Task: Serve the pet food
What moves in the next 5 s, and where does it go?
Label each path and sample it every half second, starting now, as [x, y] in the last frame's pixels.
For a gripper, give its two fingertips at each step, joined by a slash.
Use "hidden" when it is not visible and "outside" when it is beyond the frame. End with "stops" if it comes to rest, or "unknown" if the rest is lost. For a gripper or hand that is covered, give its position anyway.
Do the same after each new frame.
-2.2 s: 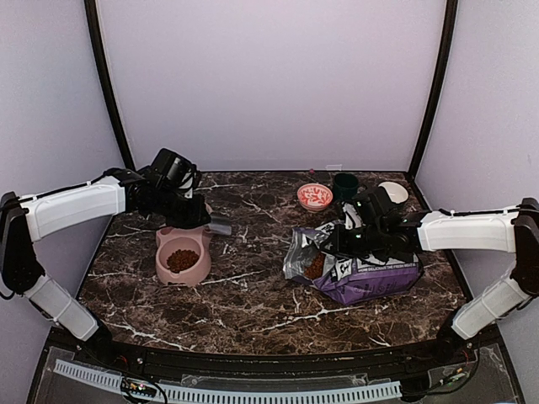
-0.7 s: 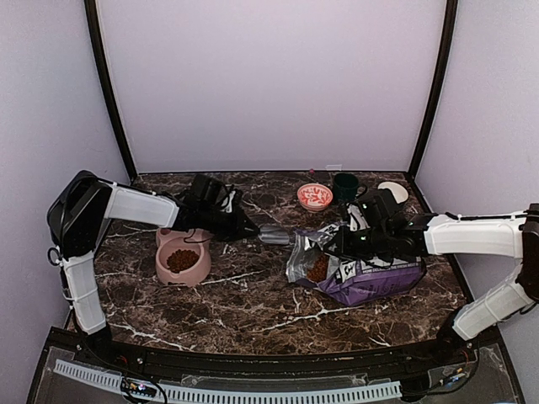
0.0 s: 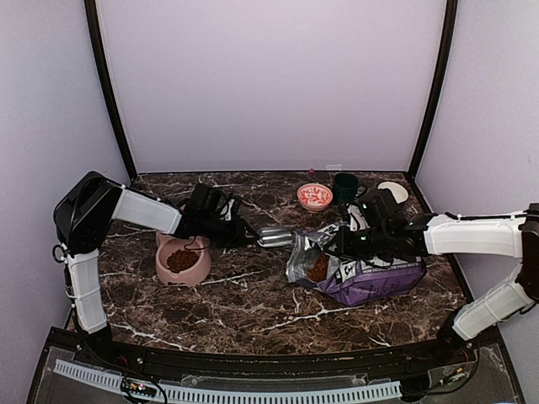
metal scoop: [269, 237] [264, 237] [261, 239] [270, 238] [282, 247] [277, 252] [275, 250] [286, 247] [288, 245] [284, 245] [282, 245]
robot's left gripper: [252, 241]/[257, 238] [243, 246]/[255, 242] [231, 241]/[255, 235] [236, 228]/[259, 224] [268, 230]/[287, 223] [256, 240]/[271, 234] [266, 234]/[279, 226] [274, 237]/[286, 228] stops
robot's right gripper: [326, 249]/[326, 249] [326, 249]/[326, 249] [326, 249]/[326, 249] [325, 251]/[325, 251] [319, 255]/[319, 255] [319, 256]/[319, 256] [313, 260]/[313, 260] [302, 265]/[313, 264] [296, 268]/[319, 262] [304, 288]/[330, 271] [305, 317]/[327, 291]

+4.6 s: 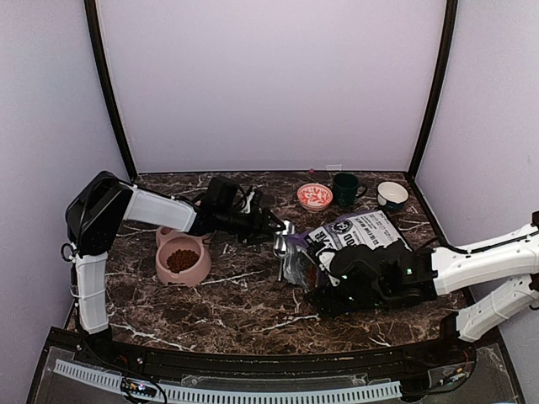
purple and white pet food bag: [355, 260] [355, 260] [354, 260] [355, 260] [356, 261] [351, 266] [350, 272] [352, 273] [354, 277] stops
robot's left gripper: [273, 237]/[285, 228] [273, 236]/[284, 227] [272, 235]/[283, 227] [272, 235]/[283, 226] [270, 228]/[281, 219] [255, 206]/[266, 198] [243, 185]/[256, 184] [251, 174]/[249, 191] [299, 199]/[288, 218] [317, 213]/[308, 224] [315, 223]/[314, 224]
robot's right gripper: [306, 297]/[330, 276] [307, 317]/[328, 291] [310, 301]/[324, 286] [321, 290]/[321, 290] [330, 281]/[330, 281] [334, 282]/[334, 282] [337, 282]/[337, 282] [362, 282]/[362, 282] [371, 284]/[371, 284] [372, 282]/[372, 282] [376, 278]/[376, 278]

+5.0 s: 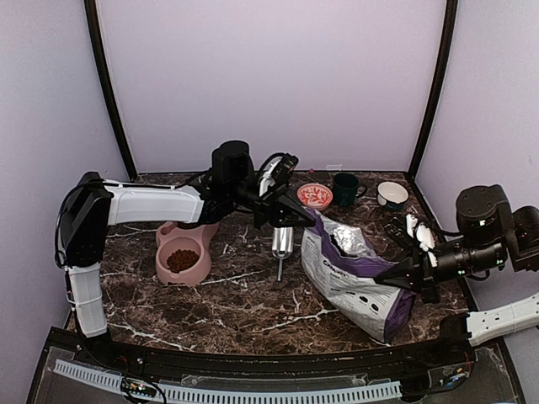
purple and white pet food bag: [356, 277] [341, 263] [315, 264] [299, 257] [293, 253] [293, 254] [294, 256] stops
robot's left gripper: [315, 223]/[314, 224] [301, 201]/[301, 202] [266, 211]/[266, 212] [248, 210]/[248, 211] [239, 207]/[240, 208] [240, 208]/[240, 208] [241, 210]/[241, 211] [241, 213]/[241, 214] [241, 213]/[241, 214] [237, 202]/[239, 213] [253, 204]/[255, 219]
robot's right gripper: [376, 278]/[376, 278] [387, 239]/[387, 239] [364, 229]/[364, 229] [343, 216]/[346, 215] [342, 232]/[363, 211] [344, 246]/[357, 215] [348, 220]/[360, 196] [333, 221]/[335, 203] [335, 205]/[335, 201] [340, 209]/[340, 209] [343, 217]/[344, 202]

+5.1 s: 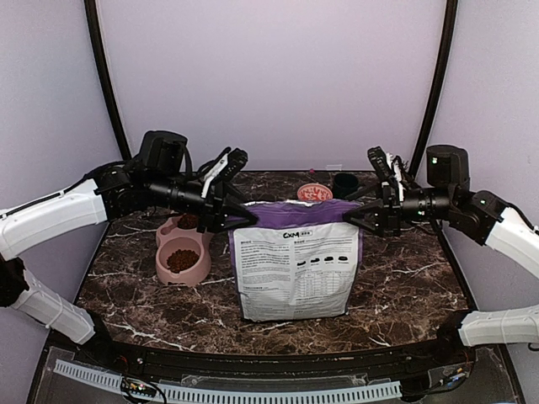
robot's left gripper: [254, 207]/[255, 219] [251, 214]/[251, 215] [246, 201]/[248, 212] [276, 190]/[282, 214] [325, 205]/[327, 227] [338, 215]/[338, 217] [337, 213]/[338, 217] [334, 214]/[335, 222] [331, 218]/[332, 223] [329, 222]/[329, 223] [325, 219]/[325, 220]
robot's right gripper: [344, 217]/[346, 202] [345, 214]/[345, 214] [348, 219]/[348, 219] [346, 220]/[346, 220] [347, 221]/[347, 221] [346, 222]/[346, 222] [348, 223]/[348, 223] [348, 224]/[348, 224] [348, 224]/[348, 224] [348, 225]/[348, 225] [344, 233]/[347, 215]

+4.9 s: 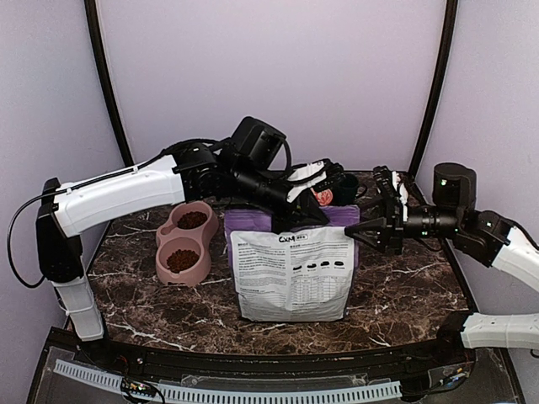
robot's left gripper: [325, 219]/[325, 220] [325, 220]/[325, 221] [324, 218]/[324, 225] [316, 224]/[316, 225] [315, 224]/[315, 226] [314, 223]/[314, 226] [302, 222]/[303, 224] [301, 223]/[301, 224] [301, 223]/[302, 225] [297, 217]/[299, 230] [295, 223]/[295, 224]
robot's right gripper: [346, 232]/[348, 215] [337, 228]/[340, 212] [337, 215]/[337, 215] [339, 220]/[339, 220] [338, 226]/[340, 209] [332, 224]/[332, 224] [335, 226]/[335, 226] [336, 230]/[337, 218] [324, 229]/[325, 223] [326, 229]/[326, 229] [331, 234]/[331, 219]

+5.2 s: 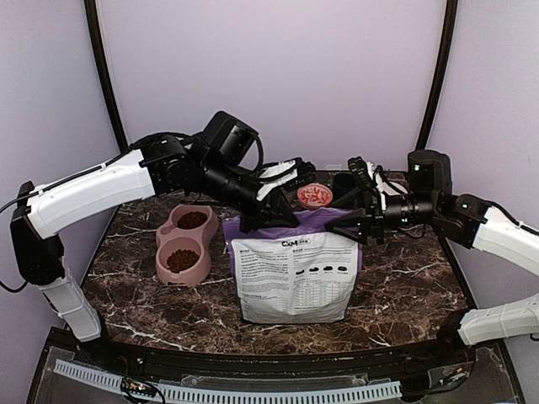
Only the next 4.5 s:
purple and white pet food bag: [293, 267] [294, 265] [294, 267] [295, 266] [292, 265] [291, 264] [296, 266] [302, 267] [305, 266] [307, 265]
robot's left gripper: [297, 222]/[297, 223] [296, 216]/[297, 224] [289, 217]/[291, 232] [291, 225]/[292, 227] [288, 225]/[289, 227] [285, 226]/[286, 229] [281, 222]/[281, 226] [276, 212]/[278, 226] [274, 219]/[275, 225] [265, 220]/[266, 226]
robot's right gripper: [326, 228]/[327, 212] [323, 220]/[323, 220] [326, 222]/[326, 222] [330, 225]/[330, 224] [317, 228]/[318, 211] [313, 220]/[313, 220] [321, 224]/[321, 224] [335, 225]/[335, 225] stops

